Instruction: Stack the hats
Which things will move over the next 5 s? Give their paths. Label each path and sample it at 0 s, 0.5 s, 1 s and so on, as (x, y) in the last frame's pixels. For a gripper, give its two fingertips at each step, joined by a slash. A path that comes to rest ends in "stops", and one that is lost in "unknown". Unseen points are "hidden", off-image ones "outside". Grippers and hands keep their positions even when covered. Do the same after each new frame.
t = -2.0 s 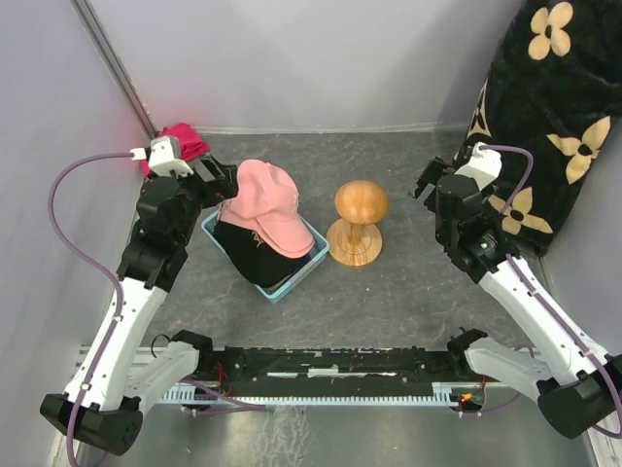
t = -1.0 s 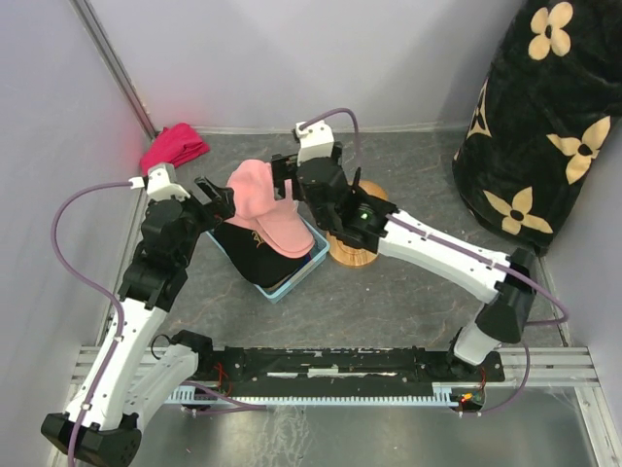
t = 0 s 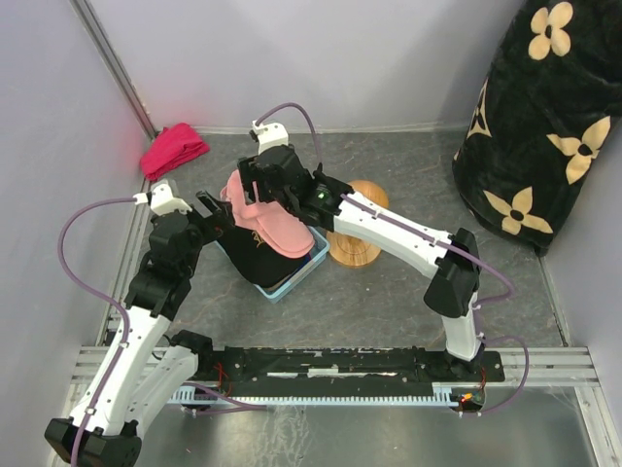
plain pink cap: (268, 207) (268, 205) (268, 203) (268, 201) (269, 193) (266, 178) (273, 155) (353, 155) (377, 180) (369, 202) (360, 212)
robot's left gripper: (198, 217)/(227, 203) (199, 219)/(228, 205) (199, 219)/(227, 205) (200, 222)/(228, 207) (201, 223)/(229, 209) (200, 223)/(228, 208) (199, 223)/(227, 208) (200, 223)/(228, 208) (204, 223)/(232, 210) (211, 217)/(238, 205) (237, 212)/(263, 204)
robot's right gripper: (247, 183)/(274, 174) (253, 172)/(272, 166) (256, 176)/(265, 173) (261, 173)/(261, 173) (265, 165)/(265, 165) (267, 151)/(267, 151) (288, 127)/(288, 127) (380, 117)/(380, 117) (390, 157)/(390, 157) (380, 178)/(380, 178) (363, 187)/(363, 187)

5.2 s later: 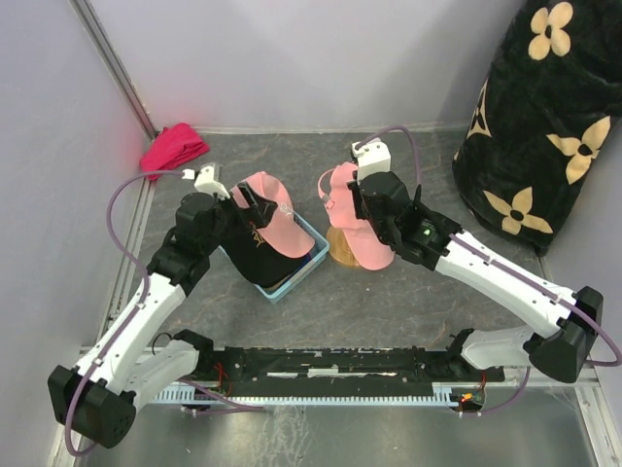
plain pink cap: (358, 215) (361, 220) (365, 225) stops
robot's left gripper: (248, 210)/(275, 204) (275, 204)/(303, 200) (269, 200)/(298, 195) (249, 205)/(280, 198) (267, 196)/(297, 194) (301, 194)/(333, 197) (299, 183)/(331, 184) (263, 162)/(297, 158) (205, 189)/(239, 176) (200, 206)/(233, 193) (198, 209)/(231, 196)
robot's right gripper: (359, 188)/(359, 188) (347, 195)/(349, 194) (337, 200)/(354, 194) (337, 200)/(354, 193) (387, 171)/(412, 169) (401, 196)/(424, 197) (404, 199)/(426, 201) (388, 176)/(410, 174) (285, 178)/(305, 171) (260, 176)/(278, 169) (262, 179)/(279, 175)

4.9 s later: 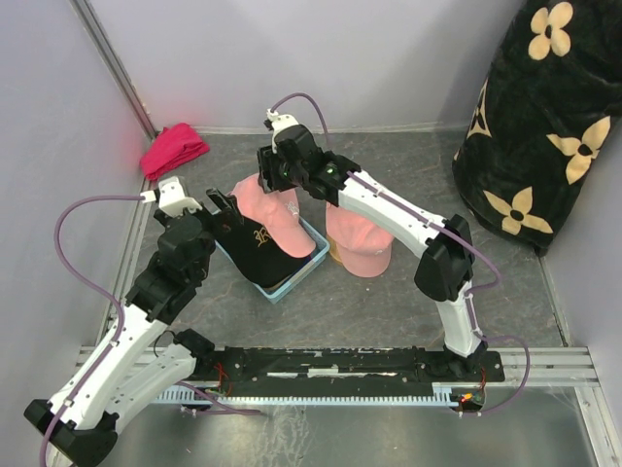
pink cap with white logo: (272, 213) (272, 213) (272, 212) (271, 207) (266, 197) (273, 181) (284, 164) (299, 144) (359, 170) (387, 196) (382, 208)
robot's left gripper: (199, 209)/(231, 196) (198, 211)/(231, 198) (200, 211)/(232, 199) (199, 214)/(231, 201) (198, 214)/(230, 201) (198, 214)/(230, 200) (190, 213)/(220, 198) (190, 204)/(220, 190) (247, 195)/(276, 190) (288, 189)/(314, 192) (295, 190)/(320, 196)
robot's right gripper: (261, 181)/(278, 175) (268, 175)/(280, 173) (271, 177)/(273, 177) (270, 177)/(270, 177) (267, 168)/(267, 168) (264, 158)/(264, 158) (266, 144)/(266, 144) (313, 114)/(313, 114) (408, 120)/(408, 120) (400, 166)/(400, 166) (395, 177)/(395, 177)

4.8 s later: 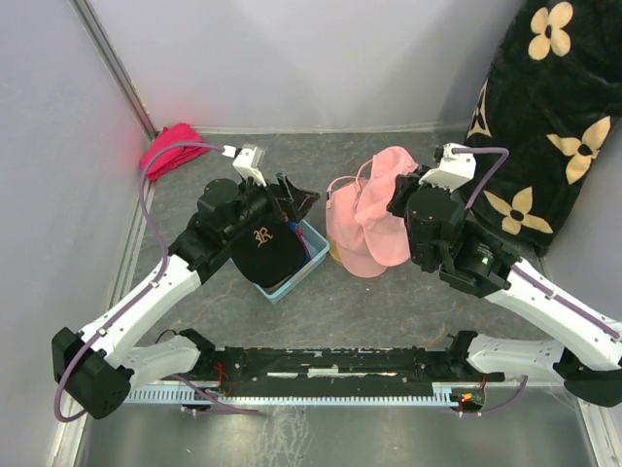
pink cap with white logo: (386, 205) (379, 211) (372, 217) (366, 224) (365, 226) (365, 227) (366, 228) (365, 228) stops
robot's left gripper: (292, 189)/(318, 194) (297, 197)/(323, 203) (296, 200)/(321, 206) (299, 199)/(324, 205) (309, 207)/(335, 213) (303, 205)/(331, 207) (298, 206)/(327, 206) (298, 206)/(327, 206) (295, 208)/(324, 207) (285, 198)/(315, 196) (301, 195)/(330, 195)
robot's right gripper: (400, 175)/(400, 175) (387, 184)/(387, 184) (382, 195)/(382, 195) (371, 203)/(371, 203) (365, 209)/(366, 209) (357, 209)/(372, 213) (364, 208)/(382, 214) (382, 206)/(402, 213) (380, 208)/(392, 212) (371, 206)/(383, 209) (370, 203)/(387, 207)

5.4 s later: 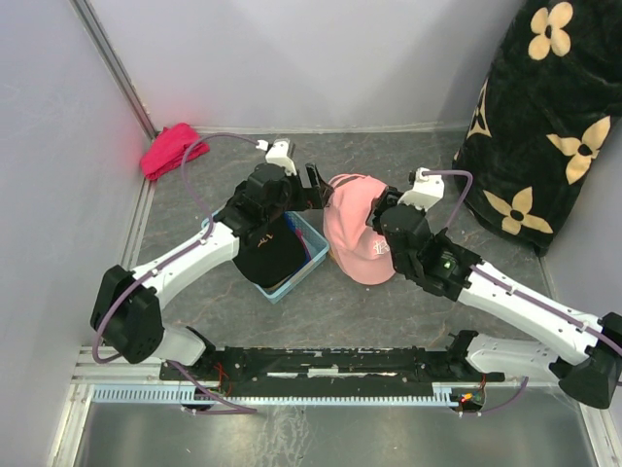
robot's left gripper: (302, 189)/(331, 189) (304, 186)/(331, 185) (298, 188)/(325, 186) (282, 178)/(309, 173) (294, 178)/(314, 179) (315, 195)/(327, 196) (324, 191)/(336, 193) (328, 189)/(338, 191) (335, 186)/(335, 186) stops
robot's right gripper: (375, 199)/(393, 203) (384, 189)/(401, 194) (376, 186)/(392, 191) (374, 186)/(394, 191) (378, 186)/(398, 191) (378, 187)/(398, 192) (376, 189)/(396, 193) (375, 189)/(395, 193) (375, 189)/(394, 193) (376, 189)/(396, 193) (388, 195)/(412, 199)

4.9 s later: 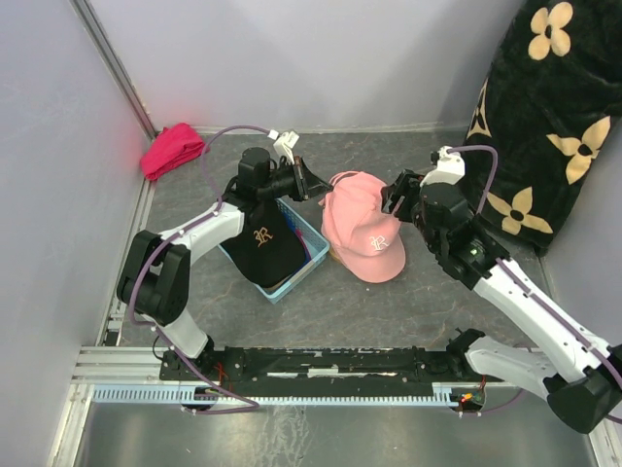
robot's left gripper: (332, 187)/(332, 187) (332, 188)/(332, 188) (331, 188)/(332, 188) (332, 189)/(332, 189) (331, 189)/(332, 189) (327, 190)/(328, 190) (324, 190)/(325, 190) (322, 185)/(325, 185) (321, 183)/(324, 183) (312, 169)/(317, 169) (239, 156)/(259, 148)
robot's right gripper: (384, 188)/(408, 192) (401, 223)/(424, 227) (386, 252)/(407, 256) (384, 243)/(404, 247) (376, 239)/(395, 244) (380, 249)/(400, 254) (395, 221)/(416, 225) (363, 196)/(384, 197) (355, 190)/(377, 190) (347, 179)/(370, 177) (295, 195)/(318, 183)

